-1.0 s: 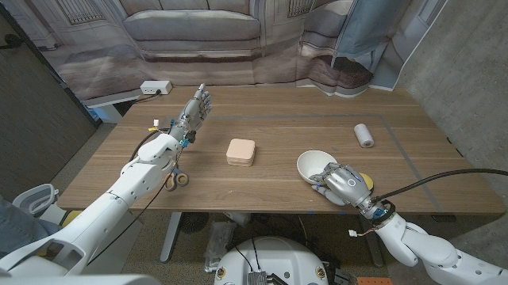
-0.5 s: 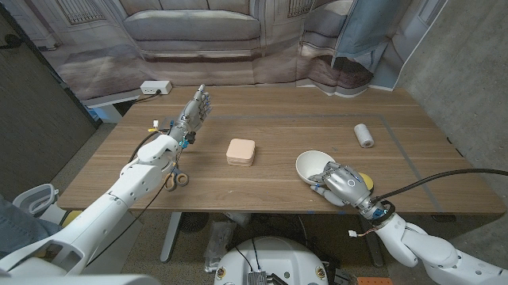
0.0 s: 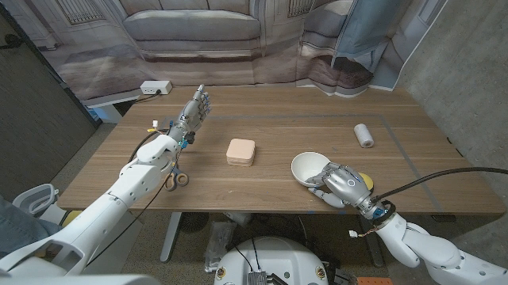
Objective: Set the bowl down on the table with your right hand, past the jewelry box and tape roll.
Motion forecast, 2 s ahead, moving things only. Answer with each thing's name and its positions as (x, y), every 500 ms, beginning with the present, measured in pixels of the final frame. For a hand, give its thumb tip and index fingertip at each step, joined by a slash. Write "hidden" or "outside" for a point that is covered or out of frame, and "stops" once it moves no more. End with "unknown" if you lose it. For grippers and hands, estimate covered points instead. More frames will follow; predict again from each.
right hand: (309, 189)/(306, 181) (309, 190)/(306, 180) (309, 192)/(304, 174) (308, 190)/(304, 172) (307, 188)/(305, 170)

